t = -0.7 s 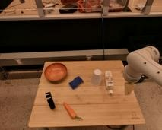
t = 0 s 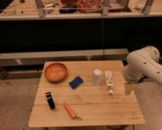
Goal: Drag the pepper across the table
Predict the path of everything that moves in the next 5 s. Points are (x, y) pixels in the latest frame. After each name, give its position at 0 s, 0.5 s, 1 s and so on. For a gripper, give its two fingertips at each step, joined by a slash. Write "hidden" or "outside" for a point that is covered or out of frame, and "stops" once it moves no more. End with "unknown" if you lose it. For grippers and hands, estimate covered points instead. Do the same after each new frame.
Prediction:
robot's right gripper: (125, 94)/(121, 76) (125, 94)/(121, 76) (125, 94)/(121, 76) (118, 96)/(112, 77) (110, 98)/(103, 79) (105, 101)/(95, 83) (101, 105)/(90, 87) (95, 106)/(82, 90) (90, 107)/(76, 92) (87, 107)/(73, 93) (84, 107)/(69, 94)

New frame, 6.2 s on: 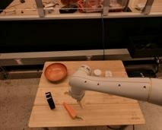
orange pepper: (71, 112) (71, 112) (71, 112) (71, 112) (71, 112) (71, 112) (71, 113) (72, 113) (71, 113) (69, 114) (68, 115)
robot's right gripper: (81, 108)/(65, 96) (81, 110)/(65, 100) (80, 112)/(64, 103) (81, 114)/(64, 105) (81, 115)/(65, 107) (81, 117)/(65, 108) (81, 117)/(65, 108) (76, 112)/(57, 110) (73, 111)/(54, 113) (72, 113)/(60, 116) (73, 114)/(61, 116)

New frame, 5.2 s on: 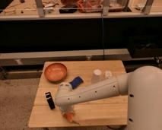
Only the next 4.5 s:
orange pepper: (68, 115) (69, 116) (69, 116) (71, 115) (78, 113) (85, 111) (91, 108) (99, 107) (105, 107) (111, 107)
robot's right gripper: (73, 114)/(61, 116) (73, 114)/(65, 116) (72, 114)/(64, 115) (74, 113)/(66, 114) (80, 111)/(73, 112) (88, 109)/(81, 109) (94, 107)/(87, 106) (101, 107)/(94, 105) (108, 107)/(102, 105) (114, 108)/(108, 105)

